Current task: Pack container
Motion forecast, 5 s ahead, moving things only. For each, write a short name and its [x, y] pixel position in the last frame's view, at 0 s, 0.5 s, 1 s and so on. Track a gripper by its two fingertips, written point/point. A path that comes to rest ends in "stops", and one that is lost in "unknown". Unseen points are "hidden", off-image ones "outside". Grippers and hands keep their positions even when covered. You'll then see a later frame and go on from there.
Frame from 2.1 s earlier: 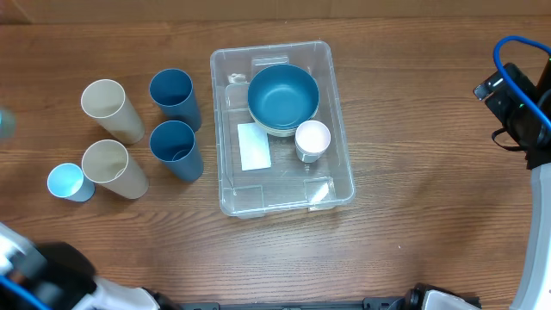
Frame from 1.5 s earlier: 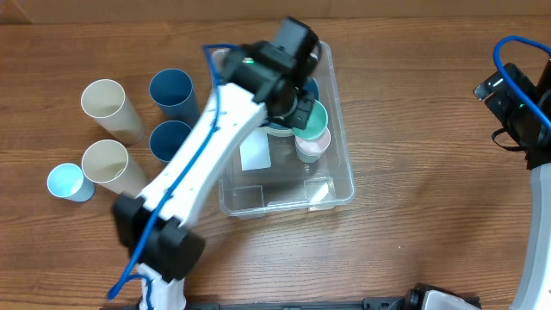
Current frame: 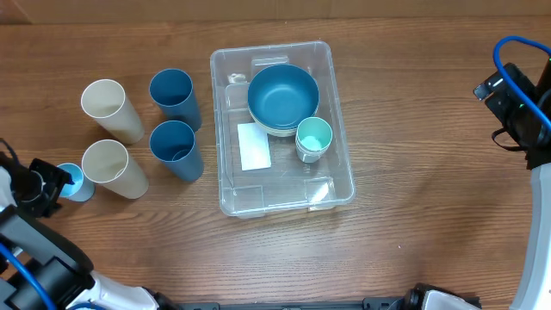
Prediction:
small light blue cup: [73, 183] [23, 139] [265, 100] [296, 121] [314, 134] stops
tall beige cup: [113, 111] [113, 111] [113, 111] [113, 111] [113, 111] [112, 111] [132, 112] [237, 113] [267, 137] stops
robot's left gripper: [62, 204]/[72, 185] [15, 160]/[15, 160] [253, 98]/[254, 98] [298, 122]/[303, 124] [131, 81]/[171, 71] [72, 129]/[93, 114] [86, 121]/[86, 121] [194, 86]/[194, 86] [248, 138]/[249, 139] [242, 134]/[246, 134] [232, 134]/[255, 137]

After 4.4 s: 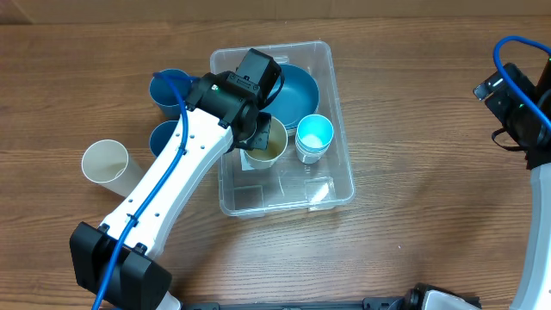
tall beige cup: [114, 169] [114, 169] [114, 169] [114, 169] [107, 123] [202, 108] [261, 120] [258, 128] [259, 131] stops
tall dark blue cup: [176, 99] [176, 99] [176, 99] [176, 99] [176, 99] hidden hidden hidden hidden [176, 99] [138, 87]
robot's left gripper: [242, 136]/[245, 136] [239, 141]/[250, 142] [167, 97]/[206, 94] [75, 184]/[100, 161] [73, 175]/[73, 175] [217, 108]/[217, 108] [234, 107]/[234, 108] [180, 88]/[219, 89] [141, 97]/[162, 88] [145, 97]/[156, 92] [147, 100]/[147, 100]

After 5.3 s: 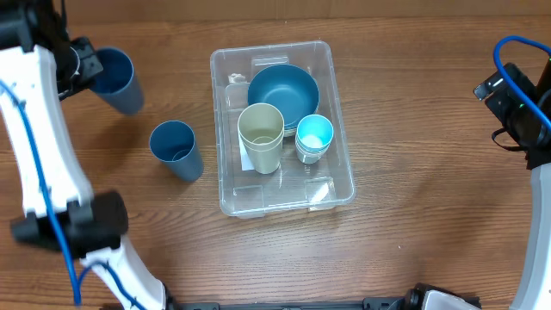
tall dark blue cup: [116, 80] [197, 123] [278, 165] [282, 172] stops
tall dark blue cup: [176, 151] hidden hidden [176, 151] [176, 151] [177, 150] [178, 149] [202, 130] [275, 161] [278, 168] [278, 170]
robot's left gripper: [91, 85]/[91, 85] [183, 101]/[183, 101] [251, 155]/[251, 155] [264, 165]/[264, 165] [257, 168]/[278, 172] [117, 137]/[161, 124] [159, 159]/[160, 158] [177, 132]/[177, 132] [253, 155]/[253, 155] [252, 150]/[255, 151] [149, 122]/[187, 118]

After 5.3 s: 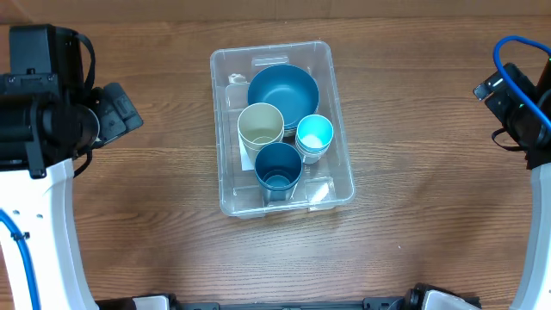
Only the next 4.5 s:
robot's left gripper: [69, 146]/[124, 115] [71, 146]/[125, 115] [71, 145]/[126, 115] [71, 145]/[126, 114] [68, 145]/[123, 115] [104, 146]/[153, 129] [137, 204]/[179, 193] stops
robot's right gripper: [491, 84]/[525, 123] [505, 99]/[547, 138] [423, 186]/[468, 200] [396, 202]/[434, 213] stops

